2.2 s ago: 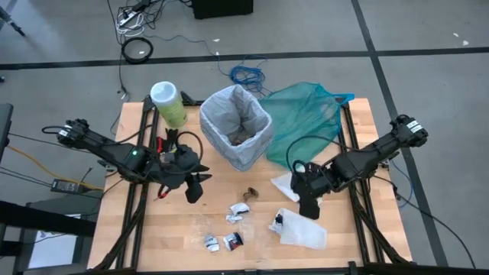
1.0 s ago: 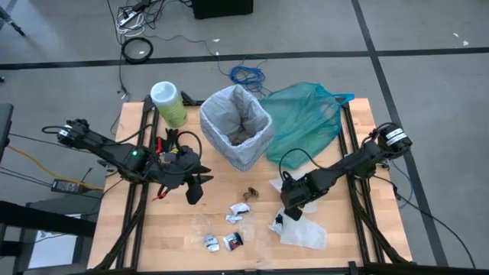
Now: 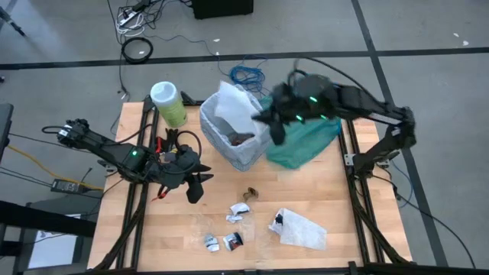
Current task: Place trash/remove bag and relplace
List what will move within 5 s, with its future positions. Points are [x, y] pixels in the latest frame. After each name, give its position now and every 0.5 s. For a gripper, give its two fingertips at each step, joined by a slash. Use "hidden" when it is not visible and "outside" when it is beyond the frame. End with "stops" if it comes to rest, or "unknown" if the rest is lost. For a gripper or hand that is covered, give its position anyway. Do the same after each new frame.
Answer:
white paper towel: [237, 108] [234, 118] [232, 126] [234, 131] [234, 131] [234, 131] [234, 131] [234, 131] [234, 131] [234, 131] hidden
white paper towel: [301, 230] [301, 230] [301, 230] [301, 230] [301, 230] [301, 229] [296, 218] [275, 177] [252, 128] [236, 114] [235, 125]
robot's right gripper: [251, 117]/[251, 117] [243, 115]/[246, 105] [290, 183]/[290, 168] [295, 215]/[298, 201] [296, 218]/[301, 208] [300, 213]/[303, 207] [293, 208]/[293, 208] [276, 178]/[276, 178] [259, 94]/[259, 94] [239, 92]/[240, 89] [267, 174]/[265, 160]

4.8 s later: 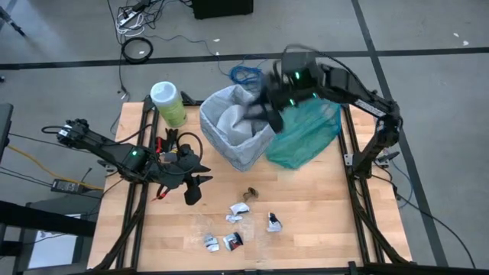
black and white wrapper: [274, 223] [274, 223] [274, 223] [274, 223] [263, 188] [253, 154] [242, 119] [239, 119] [236, 120] hidden hidden
robot's left gripper: [211, 171]/[213, 177] [211, 172]/[213, 178] [209, 175]/[210, 182] [209, 176]/[210, 183] [209, 176]/[210, 183] [209, 176]/[210, 183] [212, 175]/[213, 182] [203, 159]/[202, 167] [186, 146]/[185, 153] [180, 143]/[179, 151] [174, 140]/[172, 147]
robot's right gripper: [246, 125]/[246, 113] [272, 210]/[272, 196] [273, 232]/[276, 219] [272, 233]/[276, 223] [277, 227]/[277, 227] [268, 199]/[268, 199] [242, 123]/[242, 123] [231, 116]/[231, 116] [236, 117]/[239, 111] [241, 122]/[247, 110] [257, 187]/[258, 175]

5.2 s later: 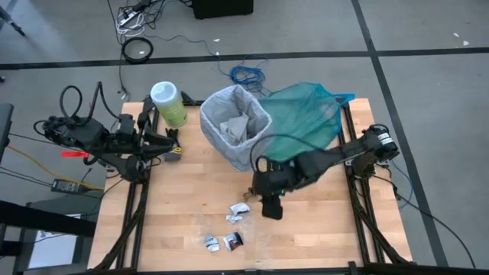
brown crumpled scrap: [251, 195] [251, 195] [251, 195] [251, 195] hidden [244, 164] [242, 112] [241, 113] [240, 135] [241, 139] [241, 139]
robot's right gripper: [260, 200]/[261, 188] [252, 198]/[255, 188] [249, 192]/[254, 184] [249, 194]/[255, 187] [252, 195]/[252, 195] [244, 180]/[244, 180] [243, 102]/[243, 102] [238, 114]/[241, 110] [236, 159]/[238, 149] [246, 216]/[247, 204] [237, 211]/[238, 200]

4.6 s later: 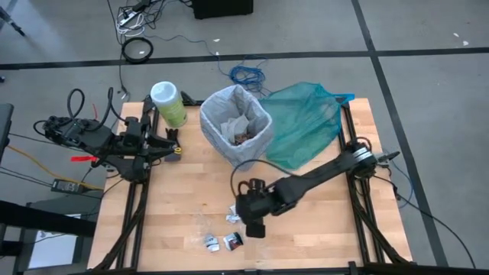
curled white wrapper: [240, 209] [238, 209] hidden hidden [240, 184] [240, 142] [241, 108] [244, 138] stops
clear plastic film: [248, 228] [248, 228] [251, 234] [254, 240] [254, 240] [254, 240] [254, 240] [254, 240] [254, 240] [254, 240] hidden
robot's right gripper: [244, 216]/[245, 204] [236, 209]/[237, 198] [240, 212]/[242, 202] [248, 207]/[248, 207] [244, 199]/[244, 199] [253, 103]/[253, 103] [240, 111]/[244, 105] [239, 145]/[243, 135] [261, 218]/[263, 203] [253, 244]/[253, 231] [259, 238]/[261, 231]

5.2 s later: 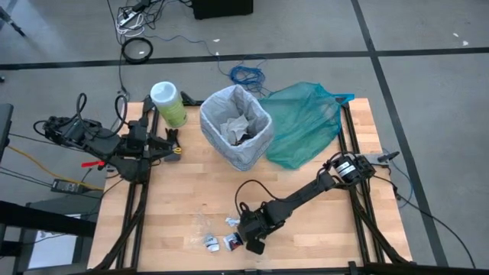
small white crumpled scrap: [233, 222] [231, 213] [231, 213] [231, 213] [231, 212] stops
clear plastic film: hidden [250, 232] hidden hidden hidden hidden [238, 225] [224, 203] [228, 136] [233, 127] [234, 131]
robot's right gripper: [258, 229]/[259, 229] [248, 204]/[248, 204] [243, 214]/[243, 210] [244, 227]/[244, 209] [246, 230]/[248, 214] [250, 222]/[253, 211] [247, 216]/[247, 216] [227, 205]/[227, 205] [240, 121]/[240, 121] [244, 130]/[248, 120] [266, 182]/[267, 168]

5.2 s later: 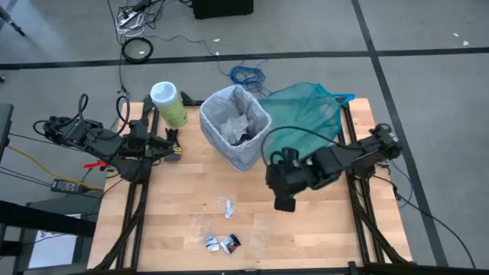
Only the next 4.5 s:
clear plastic film: [259, 237] [259, 237] [259, 237] [258, 236] [256, 235] [253, 231] [240, 212] [235, 190] [235, 165] [235, 140]
robot's left gripper: [175, 145]/[176, 151] [175, 143]/[176, 149] [178, 141]/[180, 147] [183, 143]/[185, 149] [182, 139]/[184, 145] [181, 139]/[184, 145] [181, 139]/[184, 145] [181, 139]/[184, 146] [180, 136]/[182, 143] [172, 136]/[173, 143]
robot's right gripper: [272, 186]/[273, 175] [274, 194]/[275, 186] [264, 214]/[264, 205] [260, 228]/[258, 214] [262, 229]/[261, 216] [262, 220]/[262, 218] [254, 217]/[254, 217] [239, 145]/[239, 145] [243, 102]/[243, 102] [240, 118]/[246, 106]

